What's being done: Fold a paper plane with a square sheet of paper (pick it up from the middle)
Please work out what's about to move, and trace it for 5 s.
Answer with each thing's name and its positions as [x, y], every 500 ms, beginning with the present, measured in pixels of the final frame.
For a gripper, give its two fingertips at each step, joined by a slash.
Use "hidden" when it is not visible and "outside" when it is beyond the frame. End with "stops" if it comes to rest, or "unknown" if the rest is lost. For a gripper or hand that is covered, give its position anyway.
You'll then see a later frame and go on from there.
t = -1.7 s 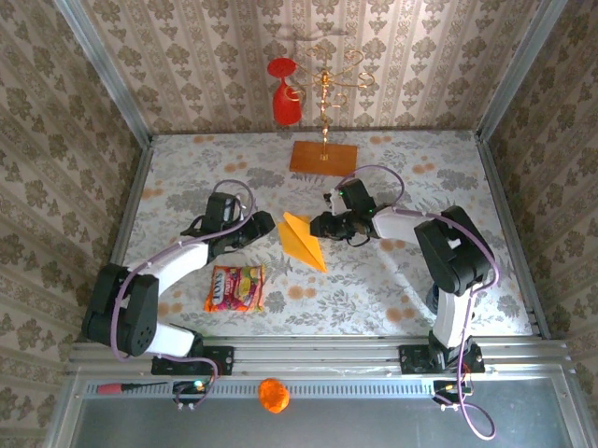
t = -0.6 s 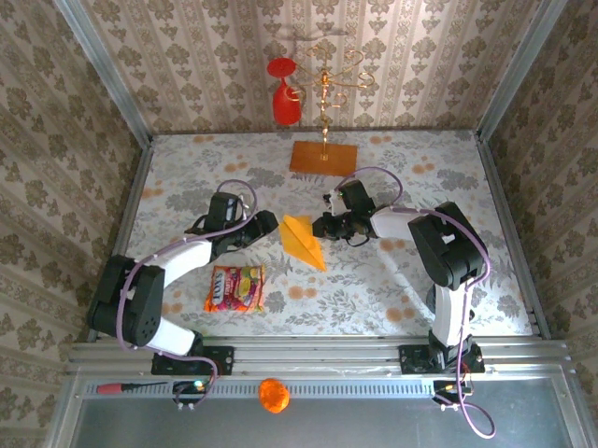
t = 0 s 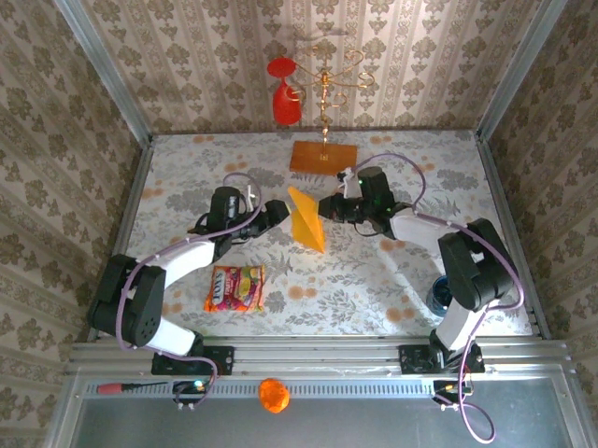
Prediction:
orange folded paper: [307, 220] [307, 205] [308, 192] [306, 192] [300, 193] hidden [305, 231] [311, 232] [315, 232] [320, 234] [324, 235]
robot's left gripper: [275, 220]/[289, 210] [302, 203]/[311, 195] [311, 197]/[315, 194] [311, 199]/[313, 198] [286, 206]/[290, 206] [290, 226]/[291, 227] [309, 235]/[310, 238] [314, 240]/[318, 246] [315, 240]/[320, 248] [324, 243]/[330, 251] [333, 227]/[351, 237]
robot's right gripper: [316, 208]/[316, 208] [315, 188]/[315, 188] [320, 182]/[320, 182] [325, 182]/[329, 189] [355, 190]/[365, 195] [378, 195]/[390, 202] [389, 197]/[401, 205] stops

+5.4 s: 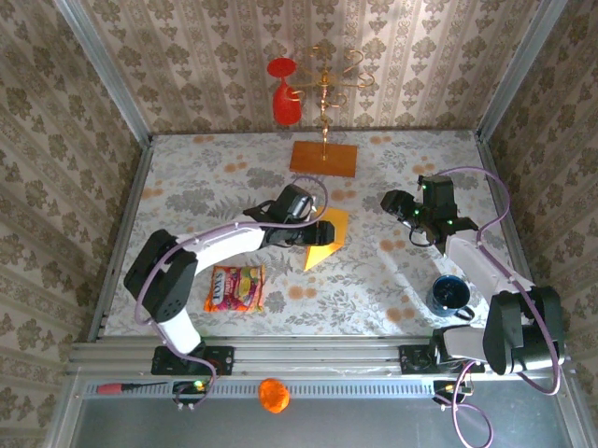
robot's right gripper: [387, 200]/[402, 209] [385, 202]/[399, 212] [379, 206]/[393, 216] [362, 224]/[373, 233] [340, 248]/[348, 255] [338, 250]/[346, 256] [337, 248]/[343, 253] [336, 243]/[340, 247] [335, 239]/[338, 242] stops

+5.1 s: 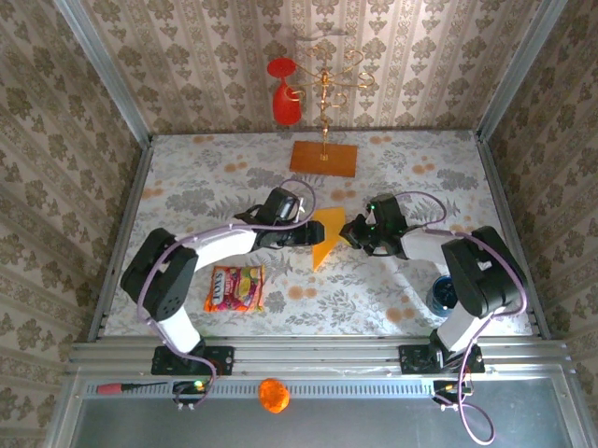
orange folded paper: [327, 233] [339, 232] [344, 231] [344, 232] [344, 233] [346, 235] [344, 235] [343, 234] [339, 233] stops
robot's left gripper: [304, 237]/[322, 236] [322, 234]/[341, 248] [331, 240]/[343, 257] [335, 245]/[343, 257] [336, 246]/[342, 255] [338, 248]/[342, 254] [334, 248]/[337, 252] [331, 251]/[334, 254] [331, 249]/[334, 251] [331, 243]/[334, 243] [332, 243]/[334, 242]
robot's right gripper: [341, 234]/[341, 234] [354, 232]/[354, 232] [357, 232]/[357, 232] [356, 233]/[356, 233] [355, 234]/[355, 234] [354, 236]/[355, 237] [368, 226]/[373, 239] [372, 225]/[377, 237] [371, 225]/[378, 238] [359, 228]/[372, 241] [344, 227]/[361, 235]

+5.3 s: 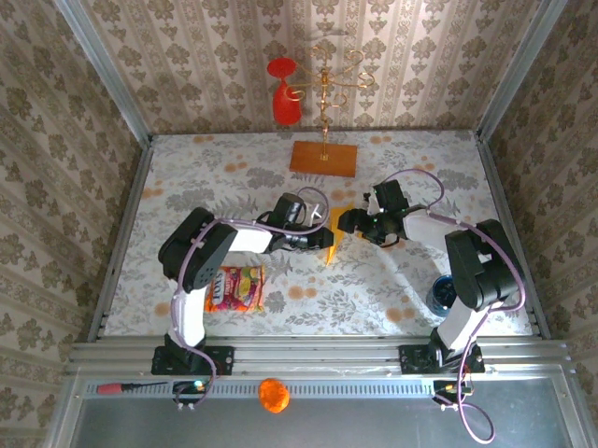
robot's left gripper: [335, 242]/[336, 242] [335, 245]/[337, 245] [337, 247]/[338, 247] [336, 248]/[338, 248] [333, 249]/[338, 248] [323, 250]/[334, 251] [324, 254]/[336, 256] [324, 256]/[334, 258] [327, 256]/[335, 257] stops

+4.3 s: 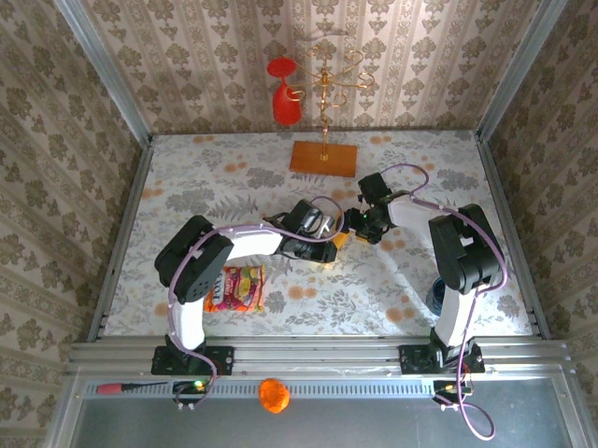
robot's left gripper: [327, 255]/[334, 257] [326, 255]/[332, 256] [325, 255]/[330, 255] [326, 255]/[330, 255] [326, 255]/[329, 255] [326, 255]/[330, 256] [326, 255]/[330, 256] [324, 256]/[330, 256] [321, 259]/[327, 260] [321, 262]/[325, 262] [314, 250]/[323, 251]

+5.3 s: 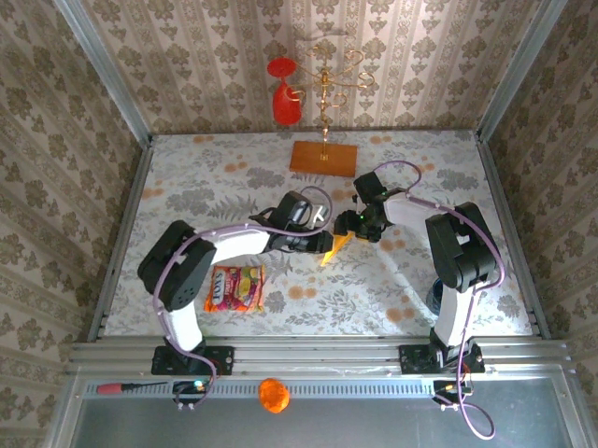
robot's right gripper: [342, 234]/[362, 238] [341, 234]/[362, 238] [341, 234]/[361, 238] [342, 232]/[361, 237] [343, 232]/[361, 237] [359, 226]/[370, 230] [340, 234]/[342, 235] [340, 234]/[342, 234] stops

